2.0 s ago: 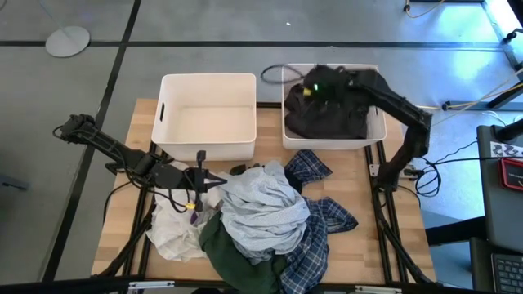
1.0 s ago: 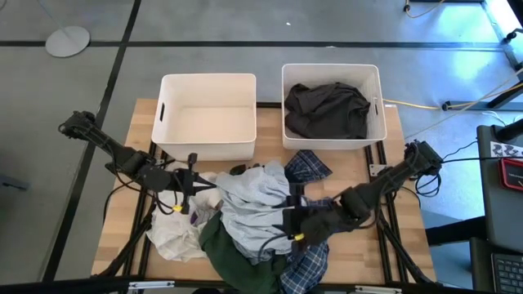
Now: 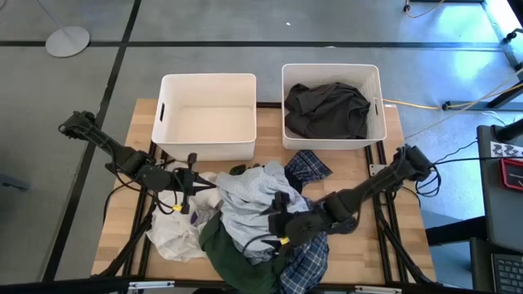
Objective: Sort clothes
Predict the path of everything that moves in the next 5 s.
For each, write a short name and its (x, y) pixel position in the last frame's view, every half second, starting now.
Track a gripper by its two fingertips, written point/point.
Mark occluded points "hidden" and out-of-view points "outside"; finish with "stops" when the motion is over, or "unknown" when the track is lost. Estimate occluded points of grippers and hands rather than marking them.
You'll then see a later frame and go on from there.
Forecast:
light grey shirt: (262, 206) (262, 205) (262, 205) (263, 202) (268, 191) (273, 180) (282, 163) (297, 135) (317, 104) (322, 80) (333, 68)
robot's right gripper: (261, 241)/(260, 216) (271, 229)/(272, 208) (271, 223)/(272, 208) (276, 209)/(276, 207) (276, 192)/(277, 190) (282, 168)/(283, 166) (292, 137)/(294, 134) (314, 96)/(317, 93) (339, 50)/(342, 47) (342, 14)/(346, 11) outside

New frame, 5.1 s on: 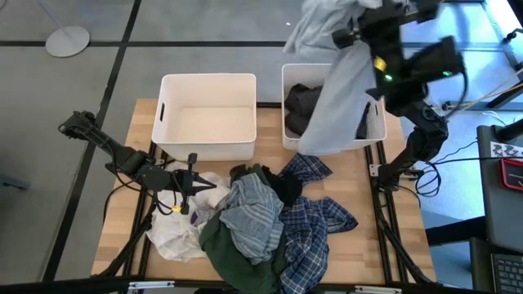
light grey shirt: (335, 65) (331, 89) (326, 112) (324, 122) stops
robot's right gripper: outside (335, 29)/(338, 27) (329, 83)/(331, 81) (321, 100)/(323, 98) (318, 95)/(328, 88) (310, 121)/(318, 111) (309, 168)/(312, 157) (317, 169)/(319, 160) (321, 164)/(323, 156) (320, 157)/(322, 150) (318, 151)/(320, 147)

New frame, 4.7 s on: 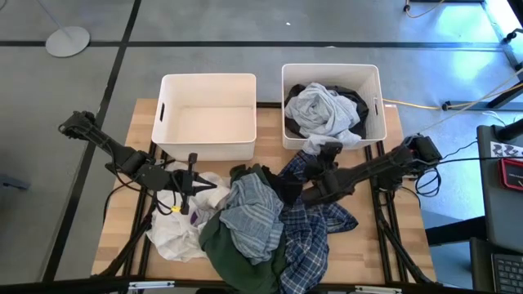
robot's right gripper: (318, 153)/(321, 146) (319, 149)/(320, 148) (323, 124)/(323, 124) (335, 101)/(335, 101) (326, 109)/(330, 105) (315, 105)/(326, 97) (312, 104)/(323, 95) (308, 123)/(318, 113) (281, 181)/(285, 166) (270, 209)/(271, 194) (285, 218)/(287, 204)

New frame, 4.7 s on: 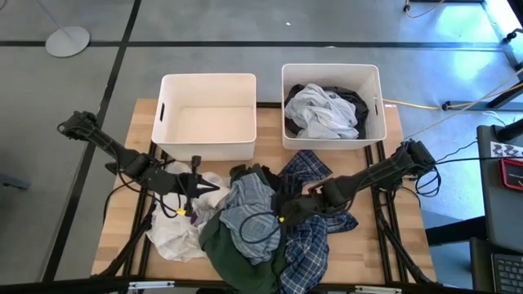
black garment: (283, 185) (283, 185) (283, 185) (283, 185) (283, 185) (284, 179) (287, 162) (288, 127) (319, 88) (307, 103) (306, 110)
robot's right gripper: (270, 213)/(271, 198) (291, 215)/(294, 202) (288, 201)/(291, 189) (287, 201)/(290, 190) (290, 195)/(290, 194) (292, 178)/(292, 178) (292, 155)/(292, 154) (302, 111)/(302, 110) (327, 67)/(328, 66) (318, 76)/(319, 75) (318, 104)/(318, 103)

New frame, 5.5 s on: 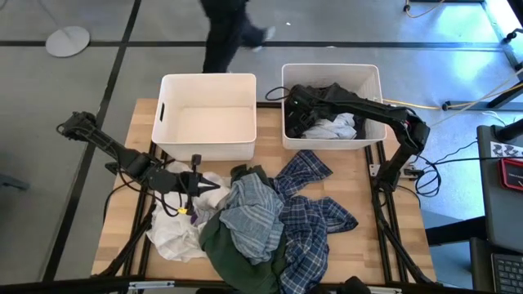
robot's left gripper: (220, 186)/(220, 186) (220, 186)/(220, 186) (220, 186)/(220, 186) (220, 186)/(220, 186) (220, 186)/(220, 186) (220, 186)/(220, 186) (220, 186)/(220, 187) (220, 187)/(220, 187) (218, 191)/(218, 191) (227, 201)/(226, 201) (237, 199)/(237, 199)
robot's right gripper: (319, 105)/(324, 101) (321, 105)/(327, 100) (296, 128)/(301, 121) (269, 171)/(271, 162) (249, 191)/(250, 182) (237, 200)/(238, 188) (244, 224)/(243, 202) (265, 228)/(267, 205) (263, 235)/(265, 214) (260, 246)/(261, 223) (258, 251)/(257, 229)

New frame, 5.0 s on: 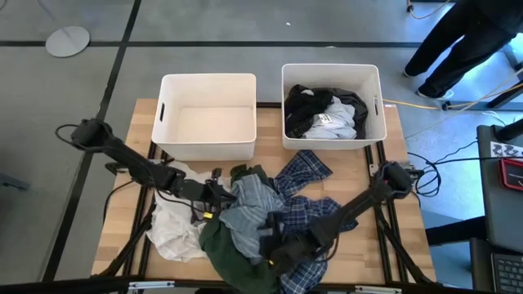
blue striped garment: (253, 217) (257, 212) (256, 212) (256, 210) (256, 207) (256, 203) (257, 197) (257, 191) (264, 165) (288, 115) (313, 86)
dark green garment: (244, 243) (245, 239) (245, 239) (246, 238) (247, 235) (248, 232) (251, 229) (253, 226) stops
navy plaid garment: (311, 220) (312, 218) (312, 218) (312, 217) (311, 216) (310, 214) stops
robot's left gripper: (237, 199)/(237, 199) (241, 197)/(241, 197) (242, 197)/(242, 197) (242, 197)/(242, 197) (242, 197)/(242, 197) (242, 197)/(242, 197) (242, 198)/(242, 198) (235, 207)/(235, 207) (221, 199)/(221, 199) stops
robot's right gripper: (258, 251)/(257, 229) (274, 225)/(277, 204) (259, 248)/(260, 224) (267, 247)/(266, 225) (267, 238)/(266, 218) (266, 219)/(265, 213) (270, 206)/(270, 204) (272, 192)/(272, 190) (279, 164)/(279, 162) (305, 115)/(307, 114) (340, 68)/(342, 66)

